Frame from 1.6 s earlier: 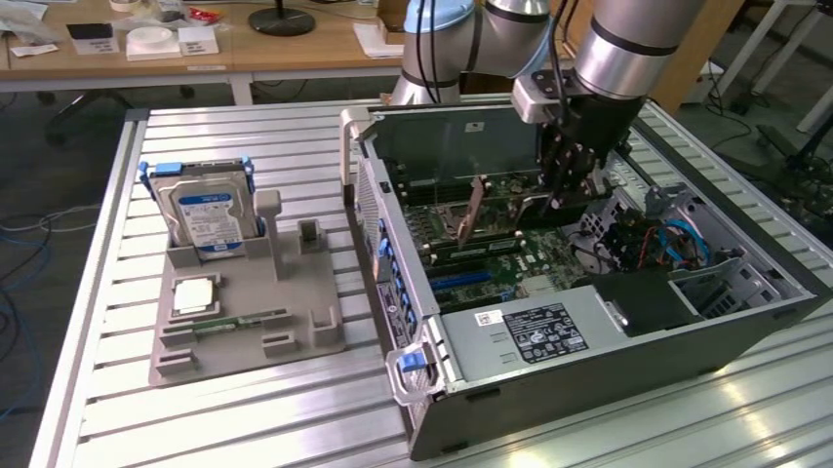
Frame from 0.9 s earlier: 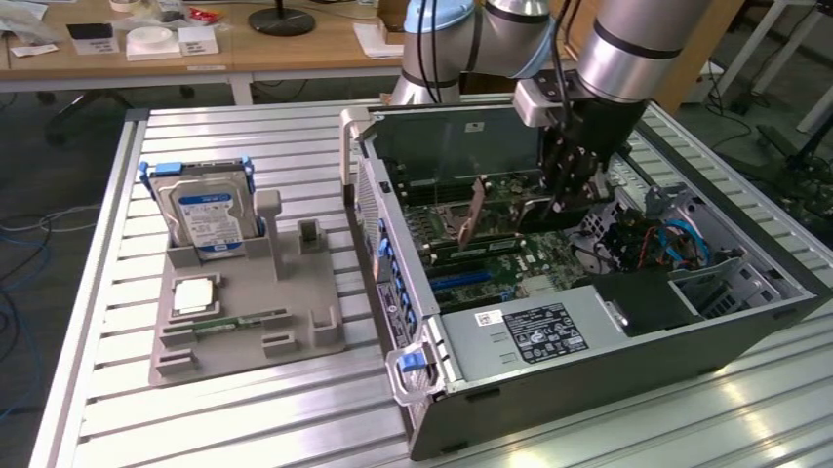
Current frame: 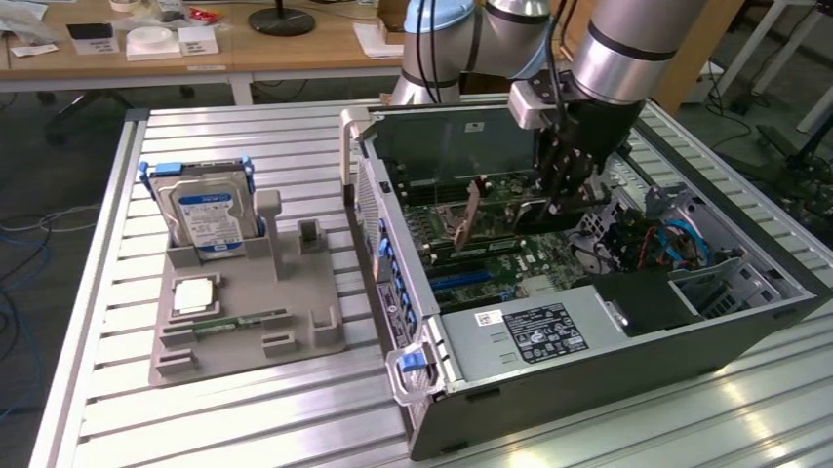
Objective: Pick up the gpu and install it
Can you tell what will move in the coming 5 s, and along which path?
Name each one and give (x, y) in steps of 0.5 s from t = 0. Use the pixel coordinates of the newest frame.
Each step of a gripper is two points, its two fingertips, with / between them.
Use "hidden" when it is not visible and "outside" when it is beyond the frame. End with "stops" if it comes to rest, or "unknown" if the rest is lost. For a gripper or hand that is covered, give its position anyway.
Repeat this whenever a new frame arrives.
graphics card: (532, 213) (530, 215) (528, 216) (526, 217) (525, 218) (524, 219) (523, 220) (522, 221) (517, 223) (513, 224) (508, 226)
gripper: (539, 207)/(545, 218) (539, 209)/(544, 219) (536, 211)/(542, 221) (536, 213)/(541, 223) (535, 213)/(540, 224) (534, 214)/(540, 224) (533, 215)/(539, 226) (533, 215)/(538, 226) (527, 217)/(532, 227) stops

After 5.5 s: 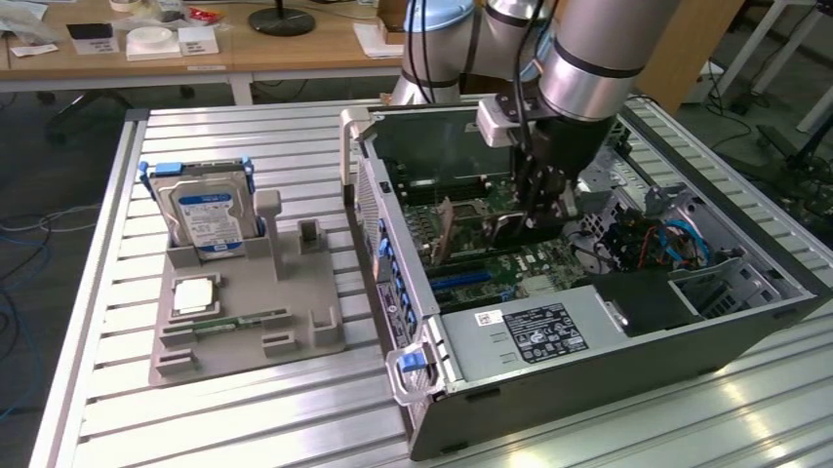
graphics card: (504, 227) (501, 230) (496, 233) (493, 234) (491, 234) stops
gripper: (518, 220)/(523, 231) (515, 221)/(520, 232) (511, 224)/(516, 235) (510, 225)/(515, 235) (506, 226)/(511, 237) stops

